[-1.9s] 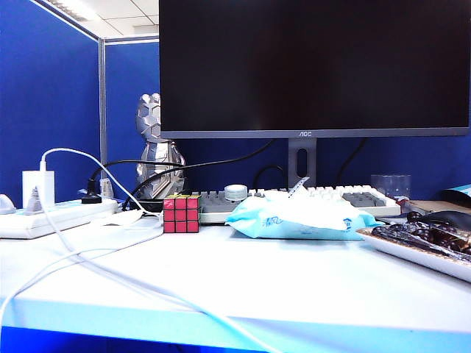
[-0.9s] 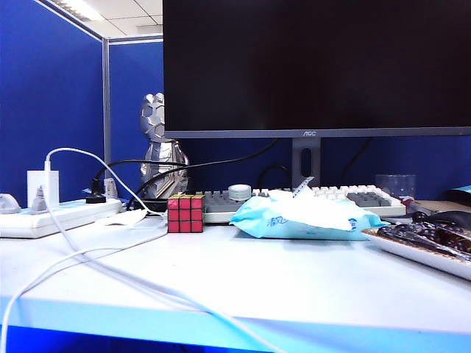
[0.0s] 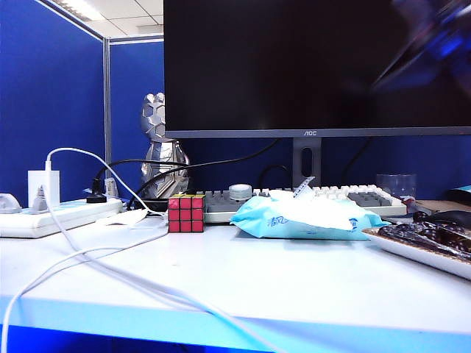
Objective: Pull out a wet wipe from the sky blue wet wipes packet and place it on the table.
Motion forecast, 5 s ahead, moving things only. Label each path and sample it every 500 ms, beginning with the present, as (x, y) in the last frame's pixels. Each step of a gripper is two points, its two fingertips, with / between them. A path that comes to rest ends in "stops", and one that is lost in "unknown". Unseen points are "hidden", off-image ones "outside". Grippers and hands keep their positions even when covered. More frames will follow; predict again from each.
white wet wipe: (306, 199) (308, 199) (309, 199) (309, 199) (309, 199) (309, 199) (308, 182) (300, 124) (257, 96) (232, 151) (231, 196)
robot's right gripper: (373, 87)/(373, 87) (339, 177)/(340, 177) (320, 194)/(333, 194) (313, 191)/(325, 190) (308, 198)/(320, 197) (314, 205)/(314, 205) (307, 165)/(307, 165) (300, 88)/(301, 88) (255, 37)/(255, 37) (240, 91)/(241, 91) (245, 156)/(246, 156)

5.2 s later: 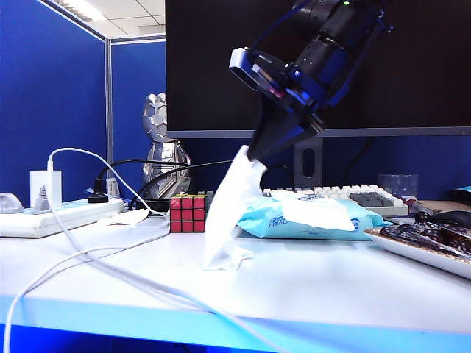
white wet wipe: (231, 213) (216, 213) (198, 221) (184, 243) stops
robot's right gripper: (246, 159)/(250, 161) (221, 140)/(236, 153) (198, 120)/(204, 126) (199, 63)/(200, 63) outside outside outside outside outside outside outside

